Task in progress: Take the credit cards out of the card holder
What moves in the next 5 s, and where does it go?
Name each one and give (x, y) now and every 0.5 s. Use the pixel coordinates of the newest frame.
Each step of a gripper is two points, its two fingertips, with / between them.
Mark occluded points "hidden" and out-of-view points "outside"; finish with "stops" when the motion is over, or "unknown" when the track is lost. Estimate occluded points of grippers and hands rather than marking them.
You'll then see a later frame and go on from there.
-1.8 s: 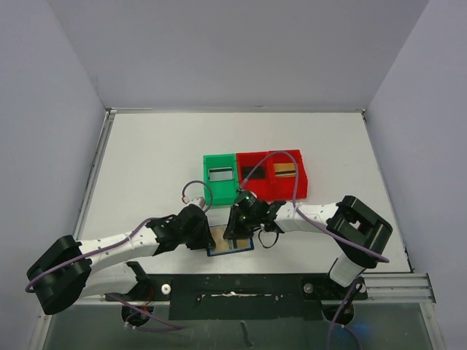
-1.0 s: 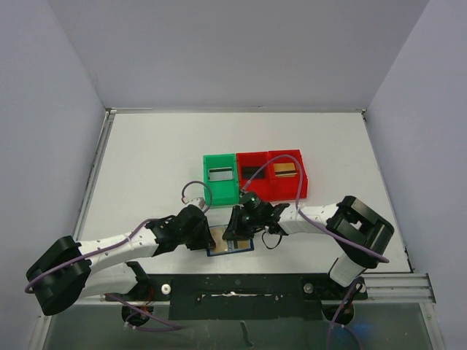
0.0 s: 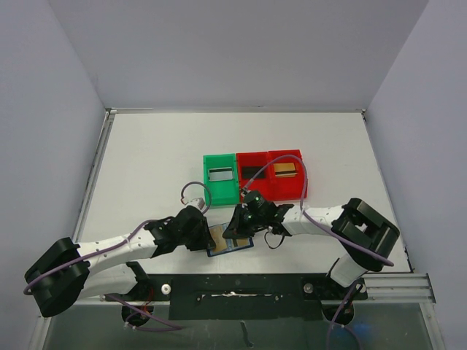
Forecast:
gold credit card: (220, 238) (222, 238) (223, 238) (223, 238) (223, 238) (223, 237) (222, 237) (224, 236) (229, 236) stops
robot's left gripper: (213, 246)/(215, 245) (213, 246)/(215, 246) (216, 237)/(221, 236) (217, 242)/(219, 242) (217, 243)/(218, 243) (217, 243)/(218, 243) (217, 243)/(218, 243) (216, 243)/(217, 243) (220, 234)/(224, 233) (220, 241)/(221, 241) (221, 241)/(222, 241)

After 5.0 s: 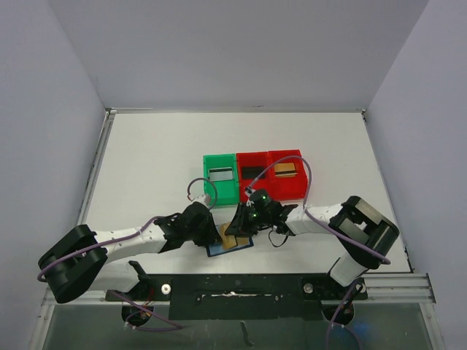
gold credit card: (229, 236) (239, 221) (258, 202) (270, 189) (274, 181) (279, 172) (281, 170) (281, 168) (289, 158) (285, 162) (282, 168)
robot's left gripper: (221, 241)/(222, 241) (220, 241)/(220, 241) (213, 238)/(218, 237) (206, 234)/(212, 233) stops
robot's right gripper: (226, 233)/(228, 234) (231, 226)/(231, 226) (255, 205)/(255, 205) (305, 176)/(305, 176) (294, 175)/(294, 175) (286, 170)/(286, 170) (278, 176)/(278, 176) (277, 173)/(277, 173) (299, 156)/(299, 156) (285, 163)/(285, 163) (285, 167)/(285, 167)

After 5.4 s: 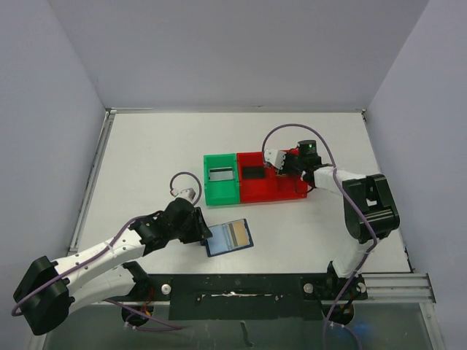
robot's left gripper: (205, 236)/(211, 235) (205, 237)/(211, 236) (206, 238)/(212, 237) (206, 237)/(212, 236) (206, 236)/(212, 235) (206, 236)/(212, 235) (206, 236)/(212, 234) (206, 236)/(212, 234) (206, 235)/(212, 234) (209, 232)/(215, 231) (219, 226)/(226, 225)
robot's right gripper: (283, 162)/(283, 162) (281, 168)/(282, 163) (280, 171)/(282, 160) (282, 151)/(288, 144) (287, 167)/(288, 168) (279, 175)/(280, 175) (278, 175)/(279, 175) (278, 173)/(280, 173) (278, 171)/(283, 172) (277, 162)/(294, 164) (282, 184)/(302, 190)

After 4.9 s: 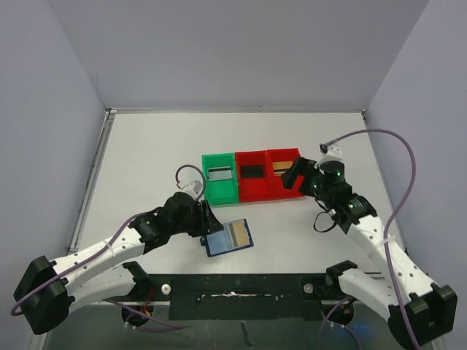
gold credit card: (239, 234) (239, 234) (239, 234) (239, 234) (239, 234) (236, 236) (235, 237) (235, 237) (233, 237) stops
robot's left gripper: (216, 229)/(223, 228) (220, 228)/(226, 226) (219, 229)/(225, 228) (218, 231)/(225, 229) (218, 232)/(225, 231) (224, 232)/(230, 231) (225, 239)/(228, 238) (227, 239)/(227, 239) stops
robot's right gripper: (283, 176)/(305, 181) (264, 210)/(278, 216) (245, 218)/(257, 222) (238, 223)/(245, 225) (236, 225)/(242, 226) (236, 229)/(241, 230) (235, 228)/(240, 230) (235, 229)/(240, 230) (235, 229)/(239, 231) (234, 229)/(239, 231) (226, 228)/(234, 229)

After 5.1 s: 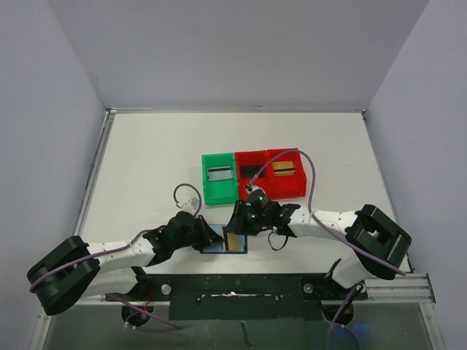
gold credit card: (231, 238) (229, 238) (228, 238) (226, 238) (222, 233) (220, 227) (226, 220) (229, 217) stops
robot's left gripper: (224, 240)/(224, 240) (224, 241)/(225, 240) (226, 239)/(227, 239) (224, 239)/(224, 239) (220, 235)/(220, 235) (217, 230)/(217, 230) (222, 223)/(222, 223) (225, 218)/(225, 218) stops
robot's right gripper: (226, 230)/(233, 231) (228, 234)/(235, 236) (228, 234)/(234, 236) (228, 234)/(234, 236) (226, 222)/(240, 225) (233, 217)/(247, 217) (237, 208)/(245, 207) (234, 216)/(236, 215) (232, 215)/(232, 214) stops

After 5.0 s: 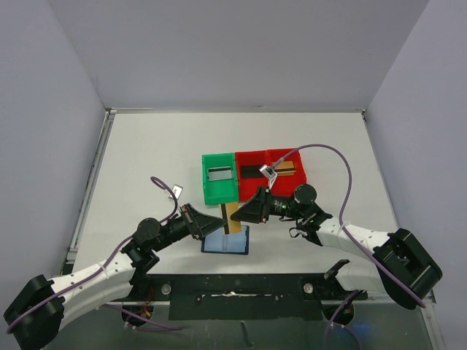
gold credit card: (231, 218) (231, 217) (231, 217) (242, 209) (268, 189) (286, 179) (281, 170) (278, 169) (280, 168) hidden hidden
robot's left gripper: (227, 221)/(227, 221) (226, 220)/(226, 220) (226, 220)/(226, 220) (222, 219)/(226, 220) (213, 219)/(222, 218) (214, 223)/(224, 222) (217, 227)/(227, 226) stops
robot's right gripper: (231, 216)/(231, 216) (230, 216)/(230, 215) (231, 218)/(231, 218) (240, 211)/(240, 211) (270, 192)/(270, 192) (298, 182)/(298, 182) (292, 172)/(292, 172) (288, 165)/(288, 165) (285, 160)/(285, 160) stops

